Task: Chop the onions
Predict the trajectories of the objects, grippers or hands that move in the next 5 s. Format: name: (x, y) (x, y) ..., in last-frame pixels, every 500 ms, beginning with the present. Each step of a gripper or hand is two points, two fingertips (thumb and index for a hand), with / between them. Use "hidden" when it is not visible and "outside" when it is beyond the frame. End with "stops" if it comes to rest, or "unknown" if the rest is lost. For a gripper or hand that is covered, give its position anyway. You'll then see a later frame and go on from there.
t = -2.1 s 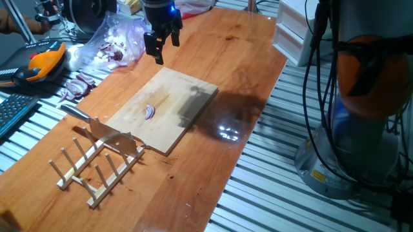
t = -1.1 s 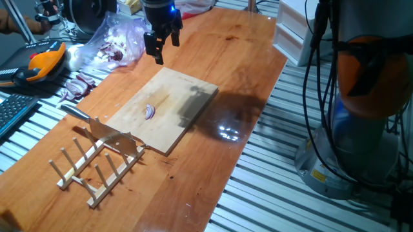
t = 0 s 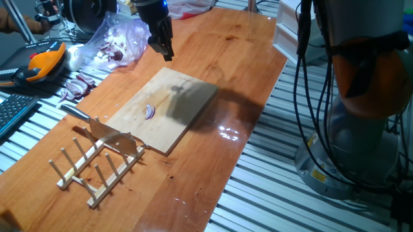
human hand: (50, 23)/(49, 8) (50, 22)/(48, 8) (44, 10)/(40, 2) outside outside outside outside outside outside outside outside
gripper: (168, 61)/(170, 56) (169, 59)/(169, 59) (169, 59)/(169, 59) (168, 59)/(168, 59) (163, 60)/(163, 60) (143, 76)/(148, 73) (132, 97)/(138, 93) (127, 103)/(127, 103) (126, 104)/(127, 103) (110, 116)/(120, 108) (101, 128)/(115, 119)

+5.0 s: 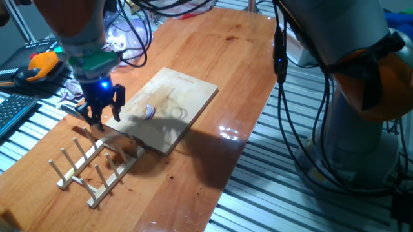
steel cleaver: (105, 133) (105, 133) (105, 133) (104, 133) (103, 132) (104, 125) (109, 116) (115, 108) (122, 98) (132, 94) (133, 97)
gripper: (101, 130)/(115, 121) (97, 135)/(112, 126) (101, 138)/(109, 132) (104, 135)/(105, 134) (103, 133)/(104, 133) (103, 124)/(104, 124) (109, 116)/(110, 115) (116, 104)/(116, 104) (122, 98)/(123, 98) (133, 96)/(134, 96) (133, 99)/(134, 99)

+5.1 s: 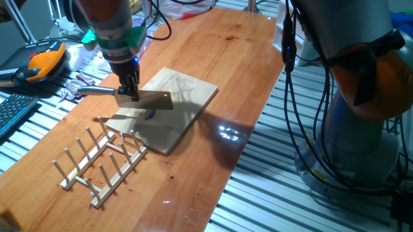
steel cleaver: (134, 98) (137, 102) (138, 104) (138, 107) (138, 106) (137, 104) (138, 104) (139, 106) (139, 106) (139, 105) (139, 103)
gripper: (133, 99)/(134, 99) (138, 104)/(138, 103) (139, 107)/(139, 106) (138, 110)/(138, 110) (137, 109)/(137, 108) (137, 106)/(137, 106) (138, 107)/(138, 107) (139, 110)/(139, 109) (138, 109)/(138, 108) stops

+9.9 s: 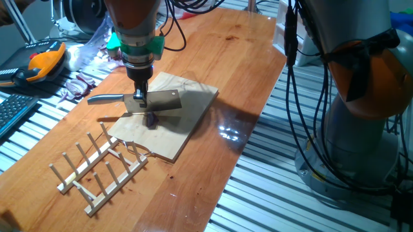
steel cleaver: (143, 101) (143, 102) (143, 102) (142, 102) (136, 99) (136, 104) (136, 105) stops
gripper: (142, 107)/(142, 106) (142, 108)/(142, 108) (142, 109)/(142, 108) (141, 109)/(141, 109) (136, 105)/(136, 104) (134, 109)/(135, 109) (135, 111)/(135, 111) stops

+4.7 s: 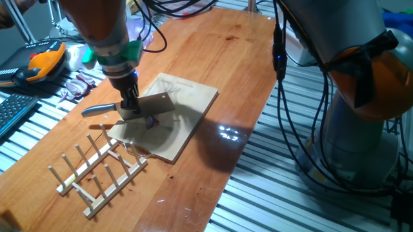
steel cleaver: (136, 108) (137, 108) (137, 108) (137, 107) (137, 105) (138, 106) (141, 109) (144, 113) (143, 111) stops
gripper: (136, 113)/(136, 112) (136, 113)/(136, 112) (136, 112)/(136, 112) (136, 112)/(136, 112) (134, 109)/(135, 109) (139, 112)/(140, 111) (143, 116)/(143, 116) (144, 119)/(144, 118) (144, 118)/(144, 118) (142, 115)/(143, 114) (142, 113)/(142, 113)

